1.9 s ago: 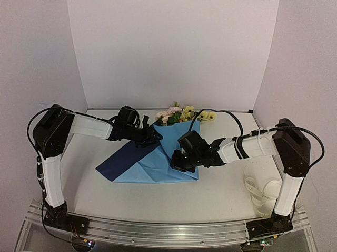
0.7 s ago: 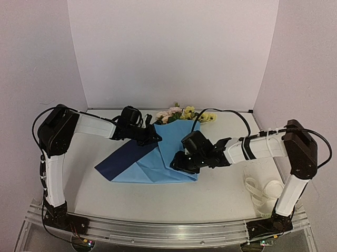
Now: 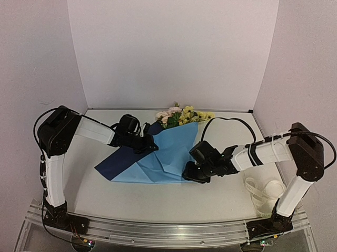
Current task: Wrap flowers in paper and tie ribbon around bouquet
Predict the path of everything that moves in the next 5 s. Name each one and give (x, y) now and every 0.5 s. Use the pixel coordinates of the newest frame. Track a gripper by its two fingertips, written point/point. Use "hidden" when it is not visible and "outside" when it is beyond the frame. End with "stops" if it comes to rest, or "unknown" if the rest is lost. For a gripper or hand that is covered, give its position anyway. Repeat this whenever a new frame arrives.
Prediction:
left gripper: (158, 148)/(157, 150) (158, 148)/(157, 151) (158, 149)/(157, 151) (158, 144)/(157, 146) (160, 141)/(158, 143) (162, 153)/(161, 156) (165, 166)/(164, 168) (166, 169)/(164, 171) (166, 168)/(164, 170) (167, 163)/(165, 165) (170, 171)/(168, 173)
right gripper: (182, 176)/(203, 183) (180, 173)/(201, 179) (180, 175)/(202, 179) (181, 181)/(203, 183) (181, 181)/(203, 183) (180, 181)/(202, 183) (180, 181)/(202, 183) (175, 174)/(200, 176) (170, 176)/(196, 176) stops

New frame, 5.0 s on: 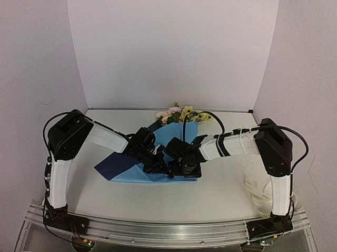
blue wrapping paper: (155, 157) (155, 157) (155, 157) (155, 157) (155, 157) (154, 156) (151, 156) (149, 156) (148, 155) (146, 154) (144, 152)
pink and yellow flower bunch: (181, 125) (181, 125) (181, 125) (181, 125) (181, 125) (180, 124) (174, 122) (170, 121) stops
left gripper: (170, 171)/(168, 173) (170, 171)/(168, 173) (169, 171)/(168, 173) (168, 170)/(167, 172) (168, 169)/(167, 172) (168, 168)/(166, 170) (168, 167)/(166, 169) (167, 166)/(165, 169) (165, 166)/(164, 168) (162, 165)/(161, 167) (159, 164)/(157, 166)
right gripper: (170, 177)/(196, 177) (178, 175)/(202, 180) (185, 171)/(202, 179) (184, 161)/(190, 167) (181, 153)/(184, 159) (184, 149)/(185, 156) (185, 138)/(186, 147) (184, 128)/(186, 137) (183, 128)/(186, 137) (180, 143)/(186, 151) (178, 160)/(186, 166)

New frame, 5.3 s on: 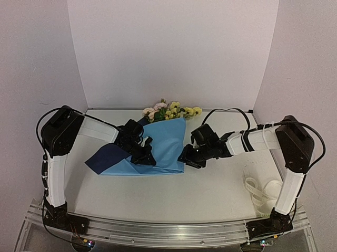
blue wrapping paper: (143, 151) (143, 151) (147, 151) (151, 152) stops
pink and yellow flower bunch: (168, 120) (168, 120) (174, 123) (181, 126) stops
left gripper: (156, 163)/(155, 165) (156, 163)/(154, 165) (154, 163)/(152, 165) (153, 162)/(151, 165) (159, 166)/(157, 169) (165, 170)/(163, 172) (168, 171)/(167, 173) stops
right gripper: (178, 160)/(187, 165) (177, 160)/(187, 164) (178, 164)/(186, 168) (180, 168)/(186, 173) (182, 170)/(188, 175) (183, 173)/(191, 176) (183, 172)/(191, 176) (180, 168)/(186, 172) (177, 165)/(181, 168) (181, 162)/(184, 165) (185, 159)/(187, 162)

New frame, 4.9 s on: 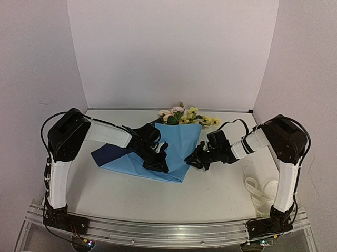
left gripper: (169, 171)/(167, 173) (168, 171)/(166, 173) (167, 171)/(166, 173) (168, 170)/(166, 172) (168, 166)/(166, 169) (162, 157)/(160, 160) (138, 159)/(135, 164) (115, 162)/(111, 168) (108, 163)/(103, 170) (105, 165)/(101, 171) (104, 165)/(102, 167)
right gripper: (184, 160)/(187, 163) (186, 154)/(189, 157) (191, 145)/(193, 148) (194, 139)/(197, 143) (193, 140)/(198, 144) (173, 169)/(178, 172) (170, 168)/(176, 171) (166, 166)/(173, 169) (159, 163)/(166, 165) (152, 167)/(159, 168) (151, 168)/(158, 168)

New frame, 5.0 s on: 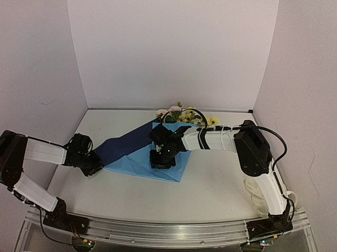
blue wrapping paper: (151, 152) (151, 149) (155, 146) (157, 145) (152, 149) (151, 151) (153, 148) (156, 145) (162, 143) (166, 144) (167, 144)
left gripper: (104, 166)/(102, 168) (106, 153)/(105, 155) (115, 136)/(113, 138) (126, 131)/(125, 133) (116, 150)/(114, 153) (113, 158)/(108, 165) (117, 150)/(113, 157) (123, 136)/(121, 139) (139, 131)/(139, 134) (149, 135)/(148, 137) (151, 136)/(150, 138)

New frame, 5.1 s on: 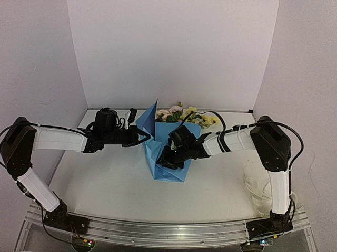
blue wrapping paper: (167, 144) (169, 144) (171, 146) stops
left gripper: (151, 136)/(150, 138) (155, 136)/(154, 139) (168, 140)/(167, 142) (181, 152)/(180, 154) (186, 156)/(184, 159) (187, 157)/(186, 159) (188, 158)/(187, 160) (183, 158)/(182, 160) (175, 158)/(174, 160) (169, 158)/(168, 160) (170, 159)/(168, 161)
right gripper: (157, 163)/(163, 166) (168, 161)/(174, 164) (182, 167)/(188, 170) (186, 168)/(192, 172) (187, 165)/(193, 169) (189, 160)/(194, 165) (190, 156)/(195, 161) (188, 152)/(195, 157) (186, 148)/(195, 154) (184, 146)/(195, 153) (185, 154)/(194, 163)

